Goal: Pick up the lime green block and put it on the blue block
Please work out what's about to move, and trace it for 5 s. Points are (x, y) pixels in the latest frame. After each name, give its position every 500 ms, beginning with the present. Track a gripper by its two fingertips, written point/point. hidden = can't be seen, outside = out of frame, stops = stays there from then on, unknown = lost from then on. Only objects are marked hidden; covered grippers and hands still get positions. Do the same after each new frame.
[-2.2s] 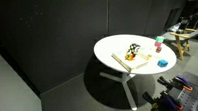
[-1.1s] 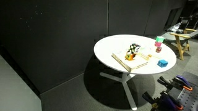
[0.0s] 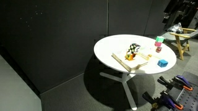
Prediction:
gripper: (175, 25)/(165, 24) (175, 20)/(162, 18) (179, 17)/(166, 15) (180, 16)/(167, 14) (179, 15)/(167, 13) (177, 18)/(165, 17) (173, 24)/(161, 23) (172, 29)/(161, 28) stops

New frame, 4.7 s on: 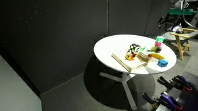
gripper: (172, 30)/(160, 29) (171, 30)/(161, 29) (172, 30)/(161, 29) (171, 30)/(161, 29) (171, 31)/(161, 30) (170, 33)/(160, 33) (168, 34)/(159, 34) (167, 35)/(158, 35) (168, 36)/(159, 36) stops

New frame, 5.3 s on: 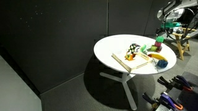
lime green block: (160, 39) (160, 39) (160, 39) (160, 39) (160, 38) (160, 35) (160, 32) (162, 32) (163, 33) (162, 36) (162, 38)
gripper: (167, 37)/(158, 37) (167, 38)/(158, 38) (167, 38)/(158, 38) (165, 39)/(159, 39) (164, 38)/(159, 38) (164, 35)/(158, 35) (165, 31)/(159, 31) (168, 31)/(163, 31) (168, 33)/(163, 33) (167, 35)/(162, 36) (168, 38)/(162, 38)

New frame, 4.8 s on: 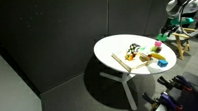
lime green block: (162, 37) (162, 38) (162, 39) (161, 40) (160, 44) (163, 47) (164, 49) (165, 53) (165, 54) (166, 56) (166, 57)
gripper: (168, 37)/(162, 37) (168, 38)/(162, 38) (168, 39)/(162, 39) (167, 40)/(161, 40) (166, 44)/(161, 44) (169, 45)/(163, 46) (171, 48)/(165, 50) (171, 52)/(166, 53) (171, 53)/(166, 55) (173, 55)/(168, 56) (173, 56)/(167, 57)

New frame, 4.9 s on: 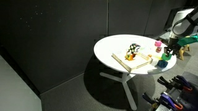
gripper: (173, 55)/(167, 57) (172, 56)/(166, 58) (172, 57)/(167, 58) (174, 56)/(166, 59) (174, 56)/(165, 58) (175, 52)/(166, 55) (171, 48)/(162, 50) (172, 47)/(164, 48) (176, 44)/(168, 46) (178, 43)/(170, 45) (184, 41)/(173, 43)

